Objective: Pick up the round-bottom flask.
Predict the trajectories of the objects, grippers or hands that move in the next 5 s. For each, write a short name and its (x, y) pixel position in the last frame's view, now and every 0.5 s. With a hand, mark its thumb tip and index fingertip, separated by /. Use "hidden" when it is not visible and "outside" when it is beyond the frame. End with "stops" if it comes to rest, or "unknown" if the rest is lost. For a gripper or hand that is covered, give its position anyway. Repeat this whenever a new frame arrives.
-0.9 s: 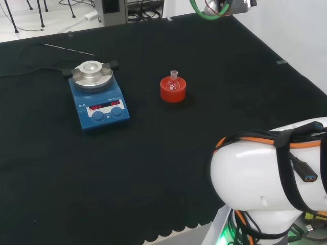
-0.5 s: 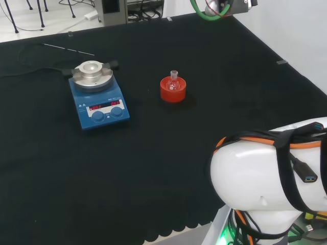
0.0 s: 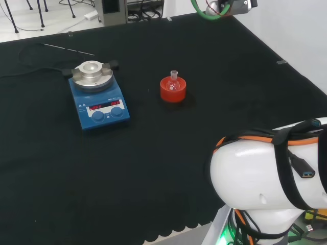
robot hand: outside outside (174, 12)/(183, 1) (171, 26)/(180, 11) (174, 33)/(182, 20) (176, 49)/(184, 37) (175, 55)/(183, 41) (177, 65)/(186, 50) (177, 72)/(185, 57) (176, 74)/(183, 60) (174, 76)/(182, 63)

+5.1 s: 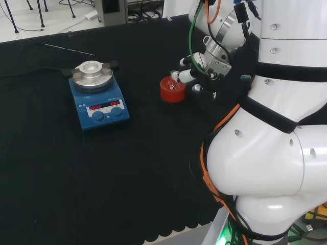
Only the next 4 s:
small glass round-bottom flask: (173, 83) (173, 83) (173, 83) (173, 83) (173, 83) (173, 82) (173, 81) (173, 79) (172, 69)
robot hand: (174, 76)/(181, 63) (173, 77)/(179, 66) (172, 78)/(178, 68) (170, 79)/(175, 71) (169, 79)/(173, 72) (169, 78)/(173, 72) (169, 78)/(172, 72) (169, 76)/(172, 70) (168, 65)/(171, 60)

